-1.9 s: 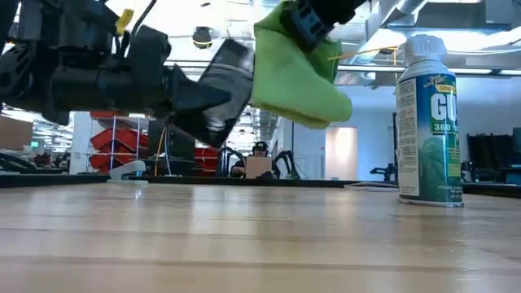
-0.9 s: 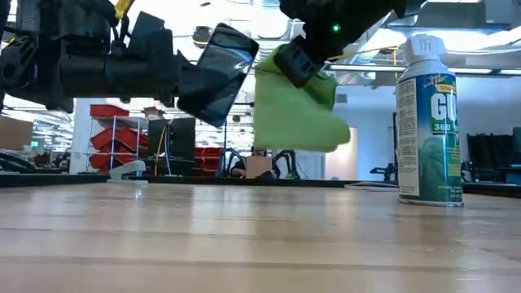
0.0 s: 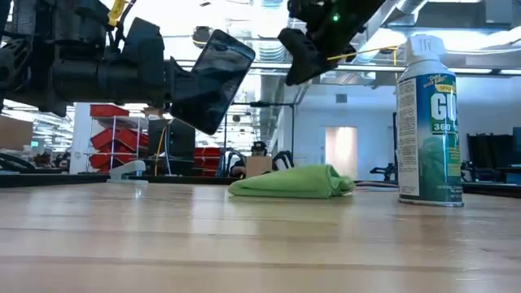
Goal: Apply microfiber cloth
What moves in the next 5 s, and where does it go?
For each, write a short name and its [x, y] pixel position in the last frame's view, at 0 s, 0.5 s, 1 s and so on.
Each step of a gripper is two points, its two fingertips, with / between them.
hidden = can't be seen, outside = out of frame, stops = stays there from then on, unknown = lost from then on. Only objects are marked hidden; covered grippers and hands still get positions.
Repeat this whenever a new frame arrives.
smartphone with pink case: [212, 82] [208, 88] [210, 85] [212, 79] [222, 55] [181, 3] [157, 2] [161, 2] [164, 3] [162, 3] [157, 2]
left gripper: [222, 87]/[219, 90] [219, 92]/[217, 94] [220, 88]/[217, 91] [219, 85]/[217, 89] [229, 71]/[225, 74] [195, 6]/[190, 9] [167, 1]/[163, 3] [170, 3]/[166, 5] [173, 4]/[168, 7] [171, 4]/[167, 6] [167, 1]/[162, 4]
right gripper: [279, 36]/[288, 84] [345, 2]/[343, 36] [467, 2]/[475, 11] [438, 21]/[444, 25] [407, 103]/[411, 110] [353, 95]/[356, 103] [316, 120]/[319, 126] [357, 129]/[358, 152] [397, 137]/[396, 178] [379, 100]/[379, 135] [322, 32]/[324, 46]

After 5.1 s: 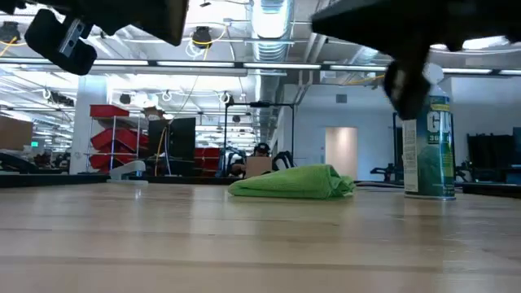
smartphone with pink case: [155, 2] [169, 0] hidden hidden hidden hidden hidden hidden hidden [172, 0] [181, 0]
right gripper: [311, 19]/[313, 28] [270, 22]/[272, 31] [249, 0]/[254, 2] outside outside outside outside outside outside outside outside

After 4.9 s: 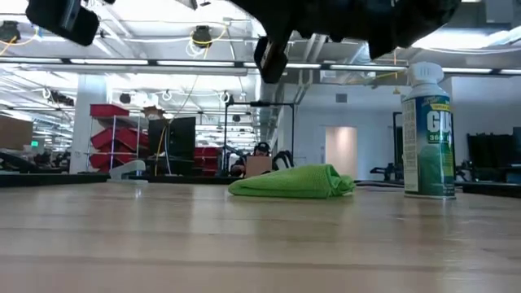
smartphone with pink case: [181, 0] [180, 0] [172, 0] [162, 0] [163, 0] [159, 0] [159, 0] [156, 0] [149, 2] [142, 5] [144, 10]
left gripper: outside outside outside [166, 2]/[164, 0] [165, 2]/[163, 0] [169, 4]/[167, 0] [169, 2]/[167, 0] [167, 7]/[164, 0] [161, 7]/[158, 0] [155, 7]/[151, 0] [154, 10]/[148, 0]
right gripper: outside outside [196, 0]/[186, 26] [190, 0]/[176, 23] [191, 0]/[179, 22] [181, 0]/[168, 6] [177, 0]/[164, 5] [175, 0]/[163, 8] [173, 0]/[169, 10] [171, 0]/[174, 12] [170, 2]/[174, 16]

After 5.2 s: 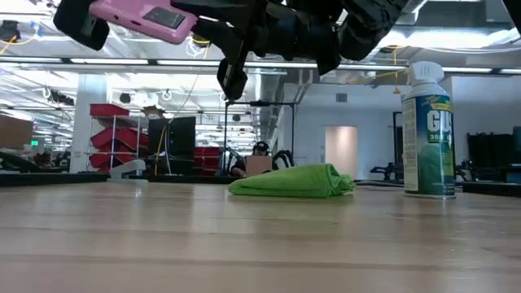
smartphone with pink case: [145, 12] [161, 50] [196, 34] [232, 17] [266, 5] [299, 12] [327, 42] [362, 101] [370, 114] stops
left gripper: [153, 11]/[147, 0] [156, 5]/[147, 0] [157, 26]/[149, 23] [157, 48]/[151, 45] [158, 69]/[153, 67] [161, 90]/[155, 84] [173, 98]/[169, 92] [194, 108]/[191, 102] [240, 110]/[238, 105] [292, 110]/[289, 106] [344, 110]/[341, 107]
right gripper: [170, 2]/[174, 18] [175, 40]/[182, 34] [208, 26]/[214, 23] [242, 11]/[247, 11] [274, 1]/[279, 3] [302, 8]/[308, 10] [331, 39]/[336, 40] [364, 98]/[368, 97] [373, 112]/[377, 110] stops

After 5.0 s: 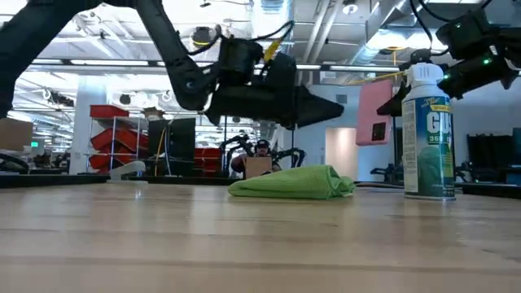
left gripper: [344, 110]/[341, 107] [356, 117]/[351, 120] [352, 99]/[349, 104] [347, 82]/[345, 87] [345, 80]/[343, 86] [347, 78]/[345, 84] [349, 77]/[347, 83] [353, 78]/[351, 85] [353, 79]/[352, 85] [352, 82]/[351, 87] [352, 77]/[350, 82]

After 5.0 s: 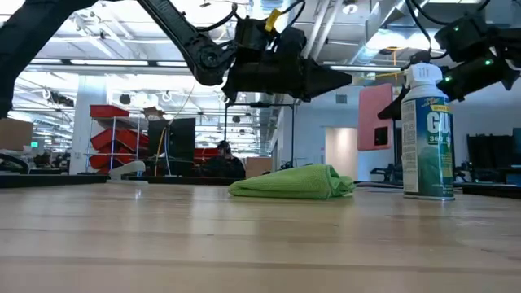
smartphone with pink case: [375, 117] [375, 117] [377, 117] [378, 116] [377, 114] [382, 115] [383, 117] [384, 119] [400, 119] [415, 111] [423, 100]
aerosol spray can: [428, 133] [428, 133] [428, 133] [428, 133] [428, 133] [428, 133] [429, 132] [430, 132] [450, 128] [458, 127] [458, 127]
left gripper: [352, 77]/[350, 82] [349, 77]/[348, 85] [348, 117]/[346, 124] [384, 142]/[376, 142] [379, 151]/[374, 153] [388, 149]/[383, 151] [401, 156]/[395, 156] [414, 164]/[407, 160] [426, 140]/[419, 141] [430, 117]/[423, 119] [429, 102]/[423, 100]
right gripper: [378, 116]/[382, 114] [378, 116]/[382, 114] [378, 116]/[382, 115] [380, 116]/[384, 114] [379, 113]/[383, 112] [384, 114]/[388, 112] [385, 116]/[389, 114] [385, 117]/[389, 116] [402, 117]/[406, 115] [418, 109]/[423, 107] [428, 98]/[432, 98]

